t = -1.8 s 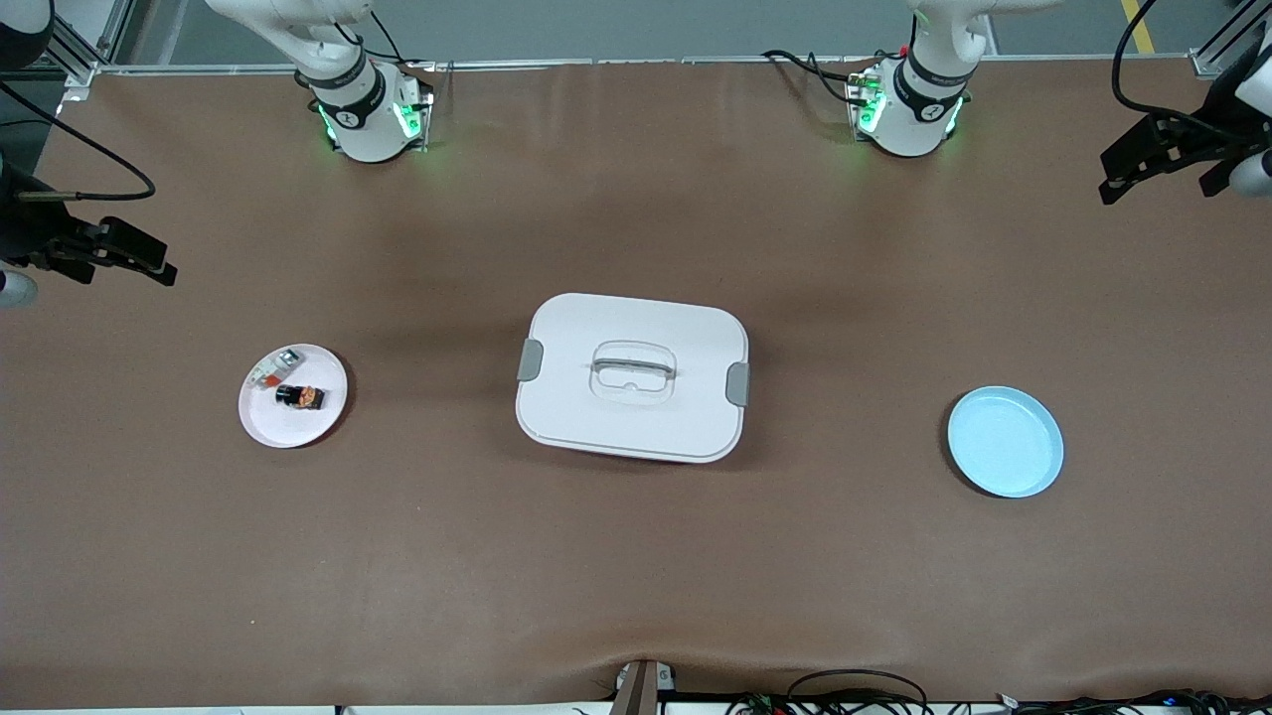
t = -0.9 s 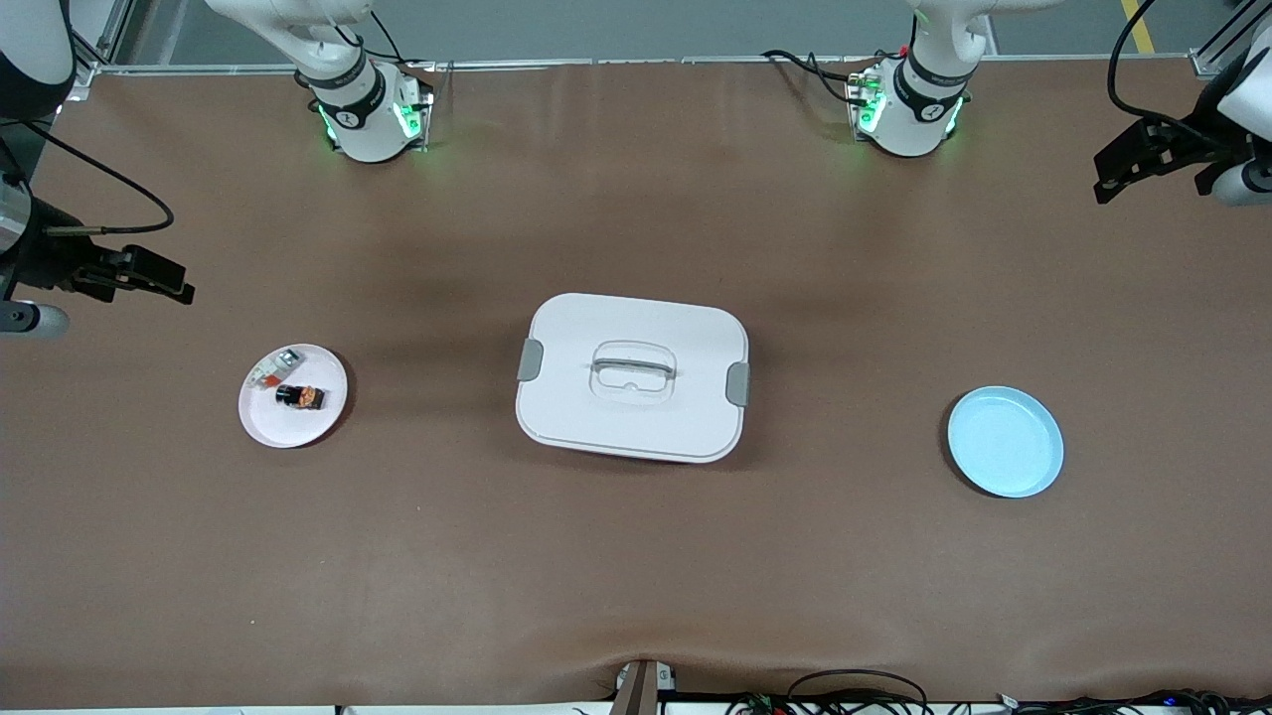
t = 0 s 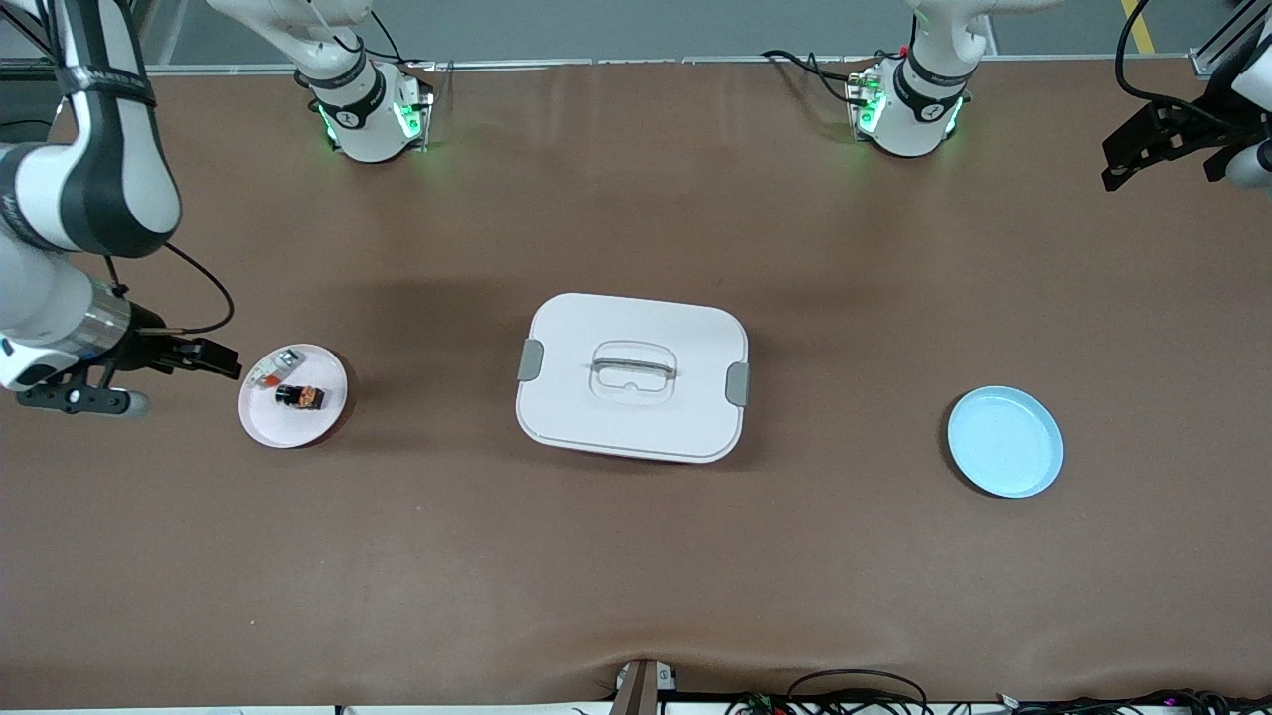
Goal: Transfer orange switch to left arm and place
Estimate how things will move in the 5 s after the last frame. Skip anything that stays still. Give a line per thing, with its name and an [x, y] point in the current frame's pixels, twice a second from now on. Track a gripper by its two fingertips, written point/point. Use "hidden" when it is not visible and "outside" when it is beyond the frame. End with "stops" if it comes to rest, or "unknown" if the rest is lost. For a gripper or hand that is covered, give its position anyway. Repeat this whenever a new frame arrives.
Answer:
orange and black switch: [300, 397] [300, 397] [300, 397] [300, 397] [300, 397] [300, 397] [300, 397] [297, 397] [343, 372] [414, 332] [485, 293]
robot's left gripper: [1110, 184]/[1203, 175] [1112, 184]/[1206, 175] [1119, 182]/[1213, 172] [1122, 178]/[1216, 168] [1132, 183]/[1226, 171] [1149, 180]/[1245, 167] [1139, 188]/[1232, 175] [1133, 194]/[1225, 183] [1127, 194]/[1219, 183] [1107, 190]/[1194, 185] [1080, 180]/[1157, 182]
robot's right gripper: [173, 367]/[234, 373] [223, 391]/[278, 396] [232, 402]/[286, 406] [250, 398]/[301, 403] [259, 395]/[309, 401] [270, 393]/[318, 399] [279, 394]/[317, 398] [278, 396]/[315, 400] [244, 376]/[286, 380] [288, 320]/[336, 335] [446, 260]/[485, 290]

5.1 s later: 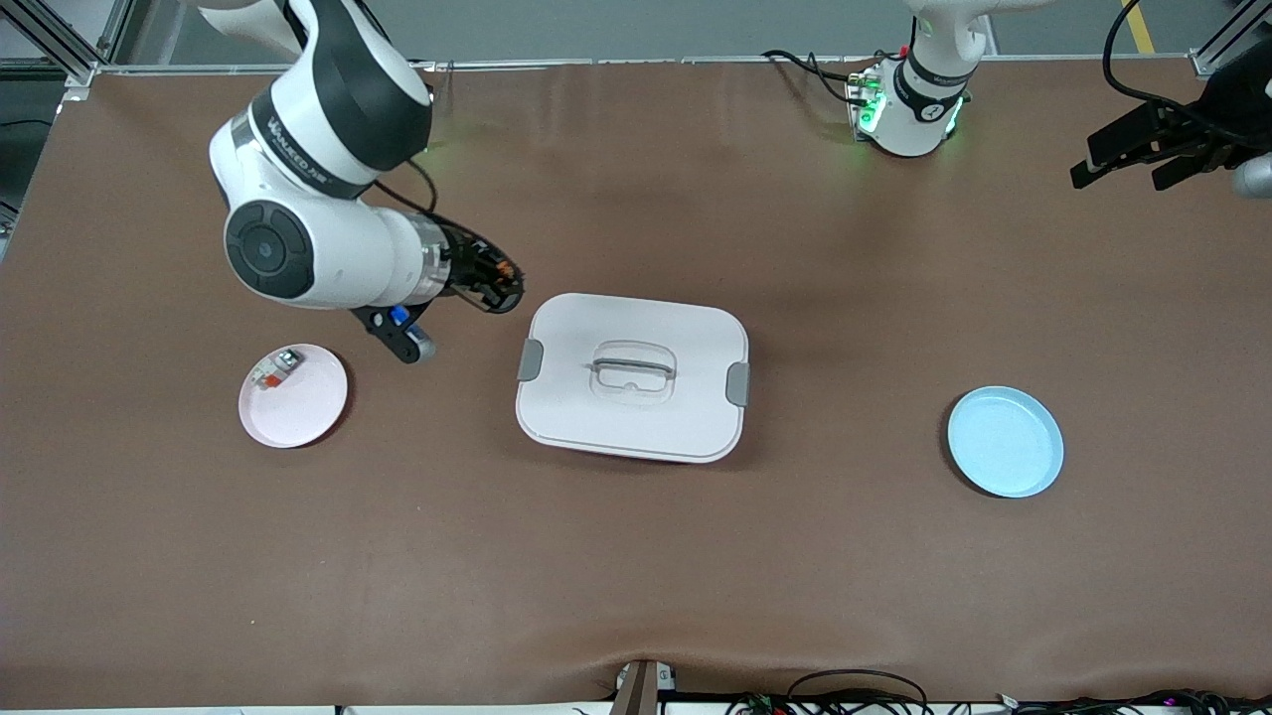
orange and black switch: [505, 282] [601, 261] [674, 256] [683, 261] [686, 264] [686, 264] [686, 264] [686, 265] [687, 267] [716, 288] [836, 332]
robot's left gripper: [1074, 180]/[1149, 183] [1028, 170]/[1094, 184] [909, 174]/[973, 204] [841, 206]/[895, 241] [769, 248]/[815, 279] [690, 262]/[733, 280] [667, 252]/[709, 269] [672, 253]/[695, 262] [673, 255]/[693, 262] [705, 278]/[725, 284] [829, 323]/[852, 327]
robot's right gripper: [485, 246]/[521, 280] [594, 230]/[618, 275] [672, 226]/[689, 274] [681, 230]/[696, 281] [683, 229]/[698, 280] [683, 229]/[698, 280] [683, 230]/[698, 280] [684, 230]/[699, 281] [684, 231]/[699, 282] [673, 228]/[691, 296] [615, 232]/[644, 294]

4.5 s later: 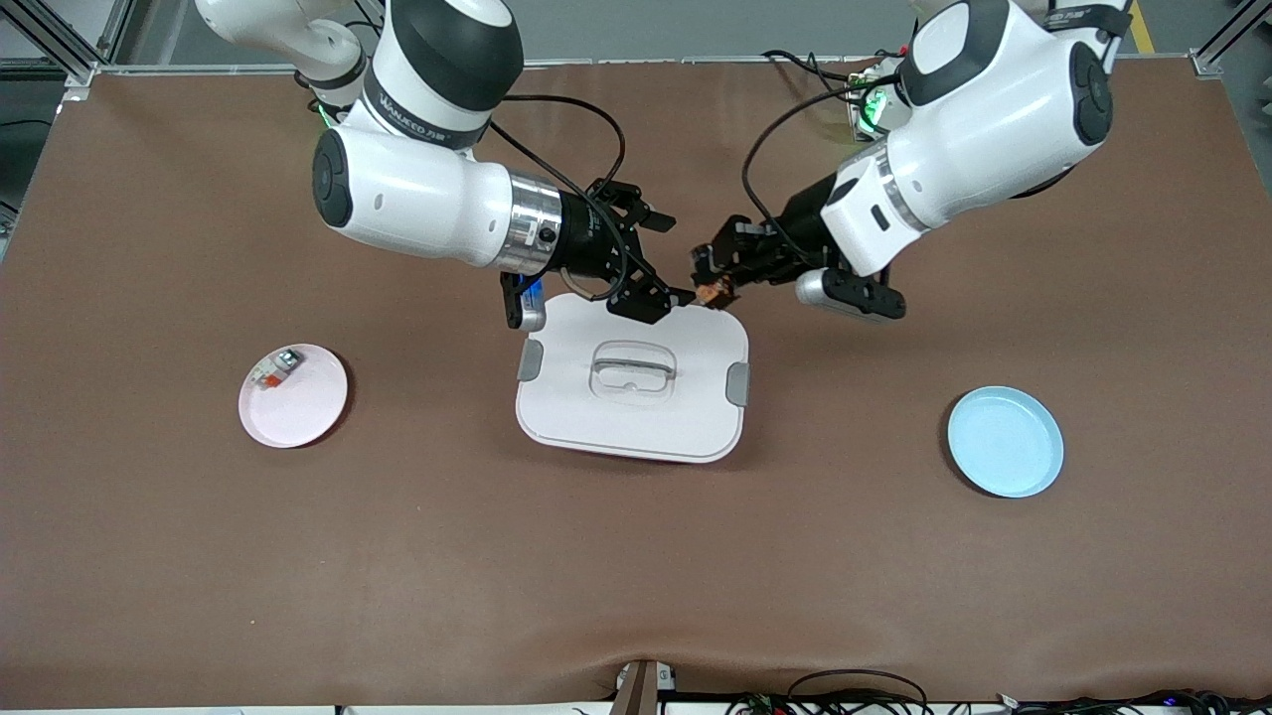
orange and black switch: [712, 286] [831, 330] [947, 354] hidden hidden hidden hidden [1008, 432] [1008, 435] hidden hidden
robot's left gripper: [702, 276]/[722, 282] [825, 322]/[848, 326] [935, 344]/[959, 349] [988, 361]/[1012, 370] [1010, 379]/[1030, 393] [1027, 403]/[1040, 421] [1030, 423]/[1037, 442] [1008, 427]/[1013, 446] [1007, 421]/[1027, 469] [994, 429]/[1056, 467] [1047, 422]/[1128, 426]
robot's right gripper: [673, 227]/[691, 295] [619, 231]/[647, 294] [500, 252]/[544, 290] [343, 297]/[400, 313] [174, 341]/[240, 345] [79, 305]/[158, 306] [76, 296]/[158, 295] [84, 296]/[167, 294] stops

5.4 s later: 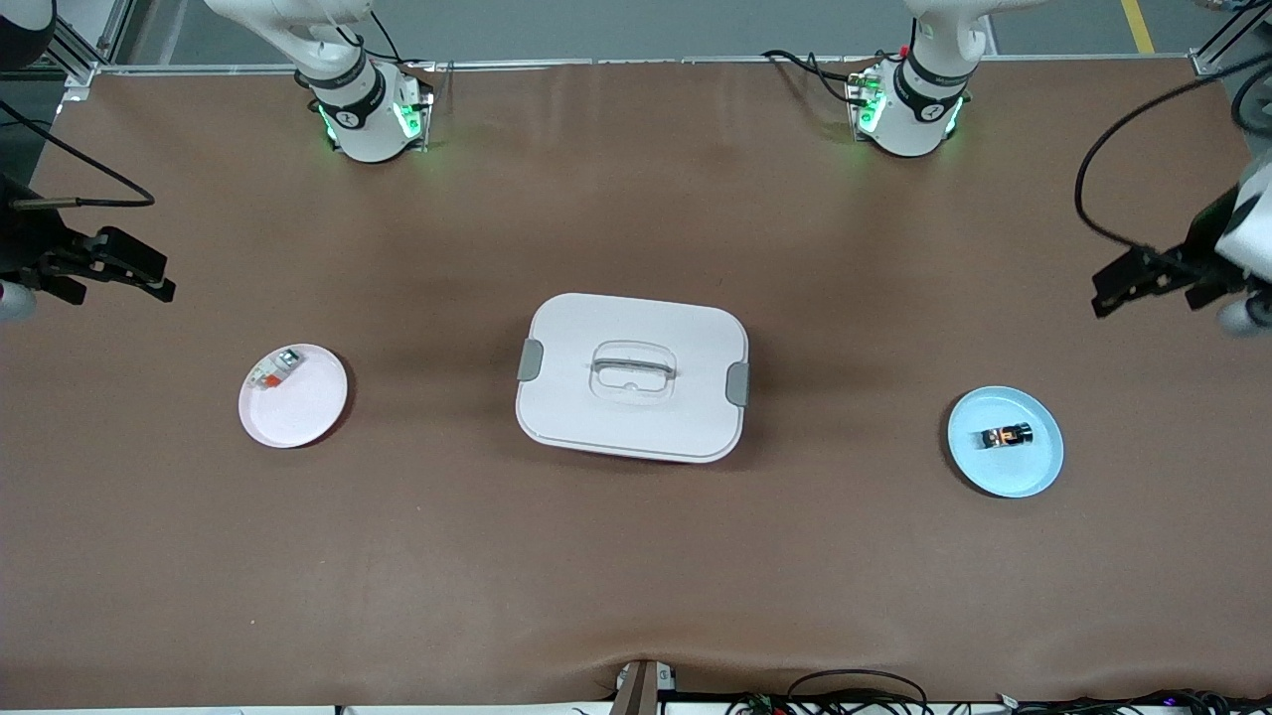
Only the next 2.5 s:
robot's left gripper: [1100, 311]/[1186, 303] [1053, 252]/[1138, 246] [1049, 231]/[1134, 226] [1069, 226]/[1158, 223] [1076, 224]/[1166, 219] [1073, 217]/[1161, 212]
robot's right gripper: [87, 297]/[169, 294] [61, 295]/[143, 296] [61, 307]/[142, 309] [55, 301]/[136, 303] [53, 299]/[134, 302] [73, 301]/[154, 300]

